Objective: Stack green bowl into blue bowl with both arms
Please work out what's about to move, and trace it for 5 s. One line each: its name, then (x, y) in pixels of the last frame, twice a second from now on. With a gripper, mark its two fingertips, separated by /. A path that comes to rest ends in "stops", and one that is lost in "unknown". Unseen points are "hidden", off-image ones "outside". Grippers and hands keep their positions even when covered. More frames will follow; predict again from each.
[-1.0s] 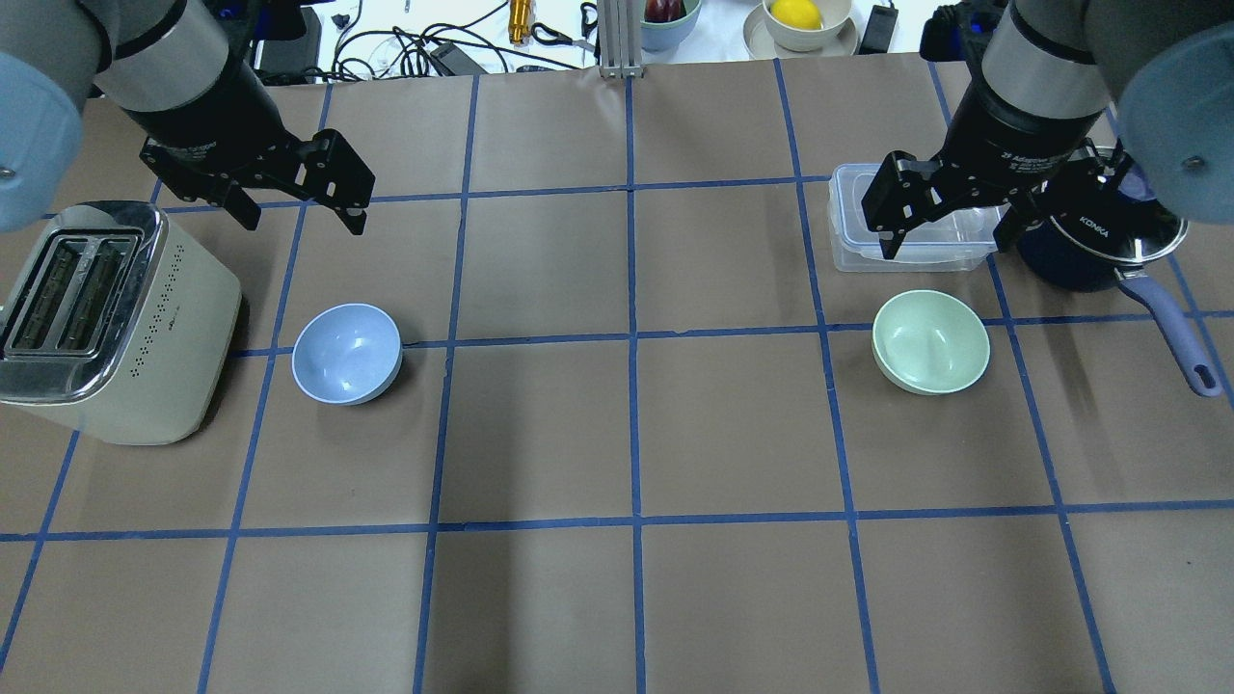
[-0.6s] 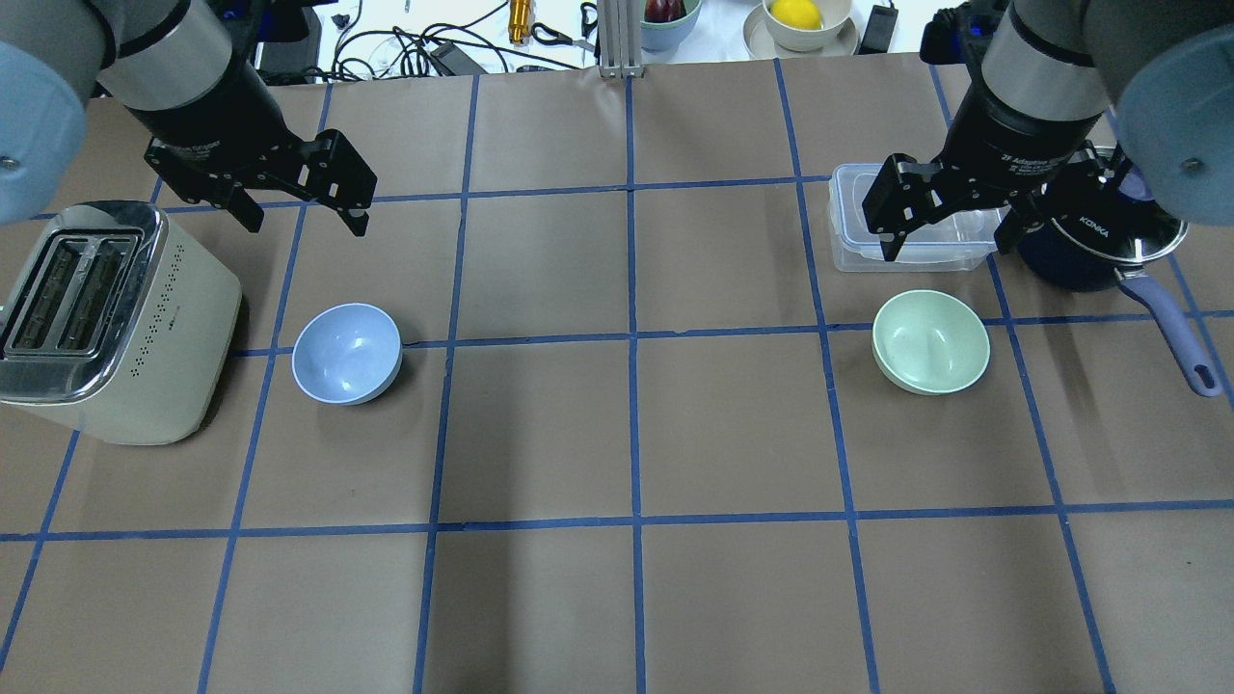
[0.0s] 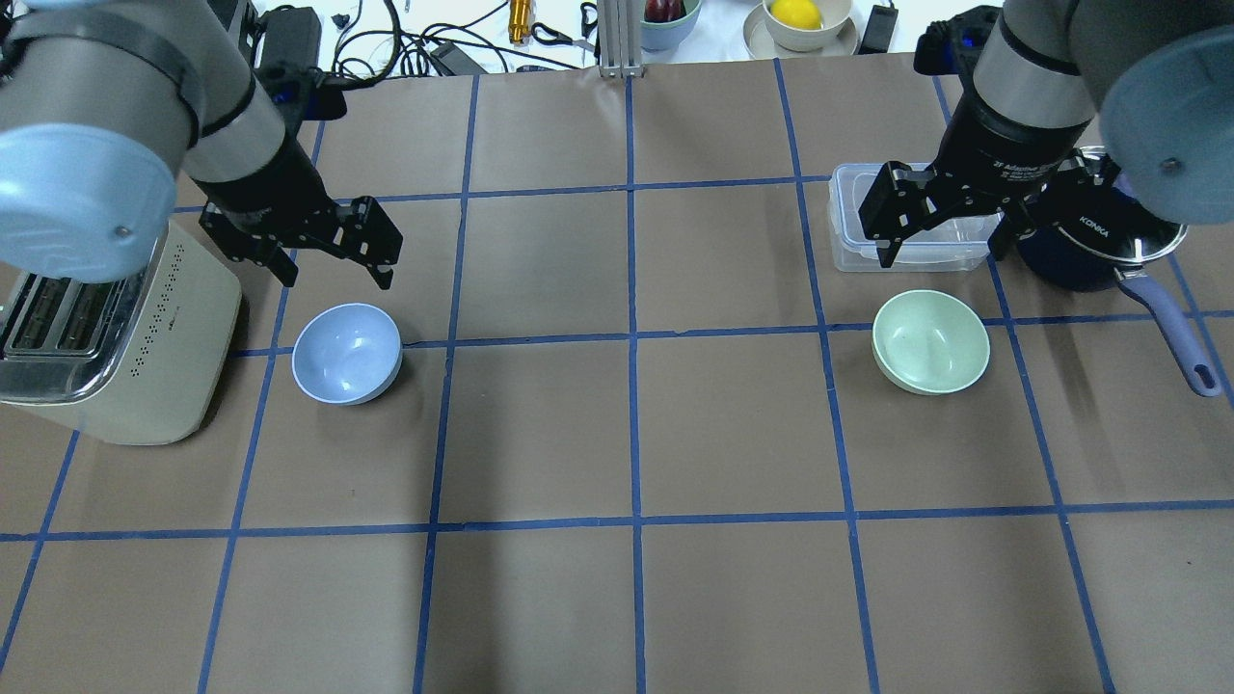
blue bowl: (347, 353) (347, 353) (347, 353) (353, 351) (431, 336) (549, 341) (618, 341) (650, 332) stops
green bowl: (931, 341) (931, 341) (931, 341) (931, 341) (931, 342) (931, 347) (937, 342) (968, 303) (910, 249) (800, 251) (646, 294)
robot's left gripper: (300, 281)/(387, 283) (362, 356)/(434, 358) (369, 374)/(435, 378) (397, 367)/(418, 367) (489, 326)/(492, 326) (634, 333)/(638, 333) (680, 327)/(685, 326) (626, 288)/(680, 283) (450, 214)/(526, 220) (337, 215)/(423, 220) (284, 183)/(381, 184)
robot's right gripper: (887, 260)/(988, 255) (956, 247)/(1051, 245) (979, 275)/(1060, 270) (971, 335)/(1043, 326) (952, 353)/(1018, 346) (955, 359)/(994, 355) (980, 355)/(983, 355) (1009, 306)/(1012, 306) (934, 253)/(938, 253) (770, 262)/(774, 262) (699, 302)/(703, 302)

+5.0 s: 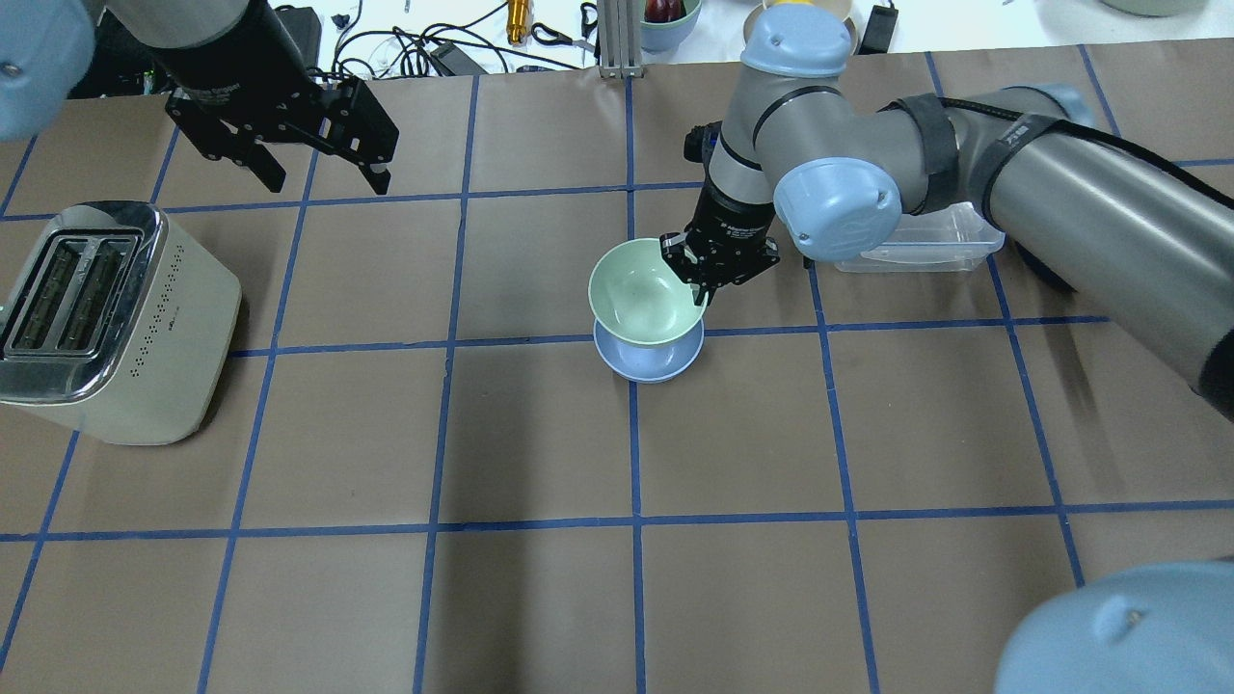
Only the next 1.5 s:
green bowl: (646, 293) (643, 309) (646, 317) (650, 324)
robot's right gripper: (701, 299)/(704, 299) (695, 315)/(698, 315) (687, 289)/(732, 290) (788, 228)/(873, 235)

